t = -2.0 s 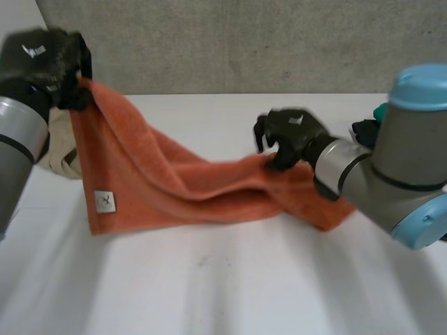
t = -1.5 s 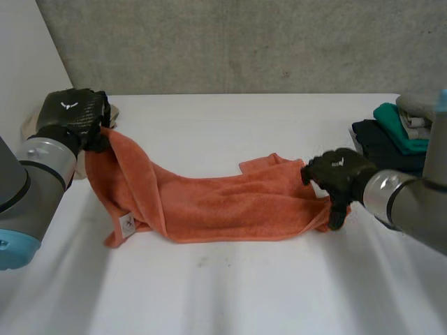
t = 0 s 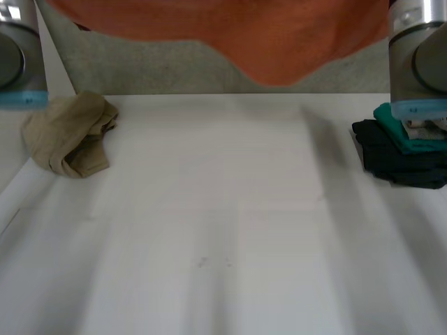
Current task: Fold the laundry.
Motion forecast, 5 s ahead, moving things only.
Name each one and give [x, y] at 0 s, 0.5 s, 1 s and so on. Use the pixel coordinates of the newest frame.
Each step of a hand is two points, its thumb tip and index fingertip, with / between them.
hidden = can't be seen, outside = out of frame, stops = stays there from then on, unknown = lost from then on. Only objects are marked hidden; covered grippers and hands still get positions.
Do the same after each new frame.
orange towel: [237, 17] [225, 157] [234, 216] [234, 178] [234, 178] [234, 178] [234, 178] [238, 180] [259, 189] [266, 197] [241, 196]
left robot hand: outside [96, 165]/[101, 148] [73, 241]/[87, 222] [94, 172]/[99, 154] [102, 162]/[109, 135] [110, 153]/[120, 117] [117, 155]/[129, 111] [119, 167]/[133, 116] [106, 161]/[117, 105] [110, 166]/[119, 106] [149, 176]/[162, 119]
right robot hand: outside [337, 181]/[324, 159] [405, 240]/[377, 212] [351, 144]/[342, 126] [352, 170]/[341, 138] [354, 195]/[340, 150] [356, 209]/[342, 162] [371, 205]/[358, 172] [403, 180]/[390, 155] [380, 163]/[367, 137] [327, 201]/[311, 164]

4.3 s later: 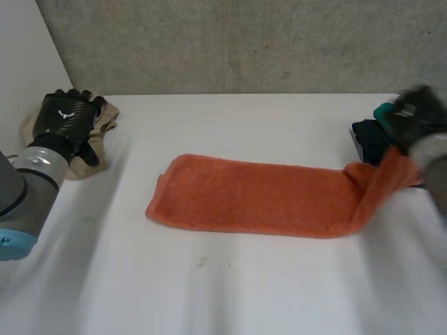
orange towel: [276, 197] [251, 196] [226, 196] [251, 204] [236, 207] [230, 207] [229, 208] [227, 209] [226, 207] [225, 197] [238, 165]
left robot hand: [94, 162]/[102, 101] [133, 172]/[145, 114] [172, 182]/[188, 127] [153, 181]/[169, 123] [153, 172]/[164, 107] [217, 200]/[230, 139] [217, 196]/[235, 134] [199, 182]/[220, 118] [214, 185]/[256, 116] [212, 184]/[253, 115] [203, 173]/[243, 102]
right robot hand: [402, 148]/[390, 126] [349, 186]/[334, 153] [296, 224]/[277, 181] [325, 213]/[310, 180] [249, 221]/[220, 181] [281, 206]/[265, 152] [282, 208]/[267, 151] [268, 217]/[247, 159] [243, 253]/[220, 197] [242, 231]/[222, 189] [254, 175]/[237, 141]

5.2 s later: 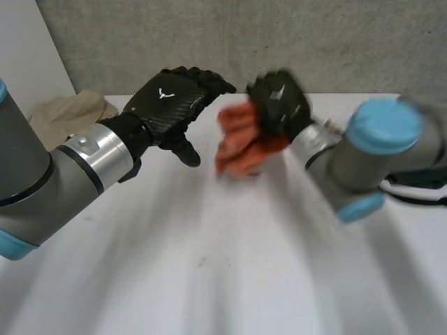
orange towel: [251, 138] [430, 43] [416, 45] [413, 71] [424, 113] [425, 121] stops
khaki shorts: [70, 134] [70, 134] [70, 134] [70, 134] [70, 134] [70, 134] [70, 134] [71, 135] [72, 135] [75, 131] [113, 128]
left robot hand: [196, 163]/[234, 90] [197, 158]/[233, 84] [197, 161]/[231, 88] [199, 164]/[233, 94] [206, 173]/[242, 102] [221, 184]/[263, 110] [221, 181]/[264, 107] [142, 170]/[171, 111] [64, 158]/[78, 114] [65, 137]/[73, 113] [127, 117]/[136, 99]
right robot hand: [267, 131]/[252, 98] outside [430, 39]/[429, 6] outside outside outside outside outside [308, 221]/[286, 161] [309, 230]/[287, 170] [319, 223]/[300, 163]

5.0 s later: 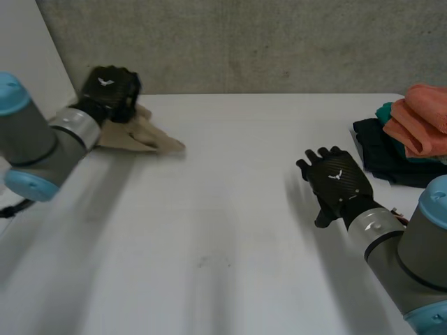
khaki shorts: [113, 128] [145, 151] [152, 154] [151, 146] [152, 129] [160, 115] [169, 102] [197, 113] [220, 159] [220, 176] [220, 176]
left robot hand: [127, 117]/[136, 99] [270, 174]/[292, 107] [172, 146]/[194, 104] [160, 143]/[182, 118] [152, 121]/[179, 92] outside outside outside [155, 71]/[172, 19] [178, 135]/[197, 78] [194, 209]/[214, 175]
right robot hand: [319, 223]/[300, 163] [345, 207]/[335, 145] [333, 216]/[320, 156] [326, 208]/[313, 149] [318, 187]/[307, 129] outside outside outside [294, 86]/[284, 36] [298, 153]/[282, 92] [307, 230]/[285, 174]

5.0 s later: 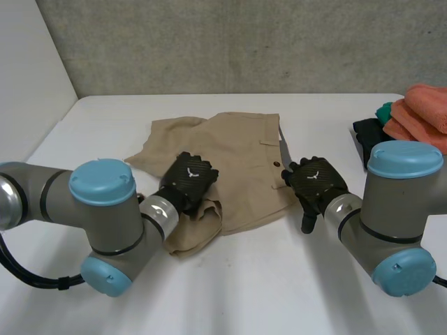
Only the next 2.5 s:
khaki shorts: [220, 176] [204, 180] [204, 180] [203, 180] [215, 198] [236, 227]
left robot hand: [194, 209]/[214, 175] [119, 184]/[138, 142] [131, 243]/[155, 190] [131, 254]/[150, 215] [125, 281]/[146, 246] [115, 318]/[143, 281]
right robot hand: [307, 230]/[285, 174] [298, 222]/[276, 170] [291, 211]/[270, 177] [295, 207]/[274, 177] [319, 238]/[295, 210] [358, 293]/[328, 264]

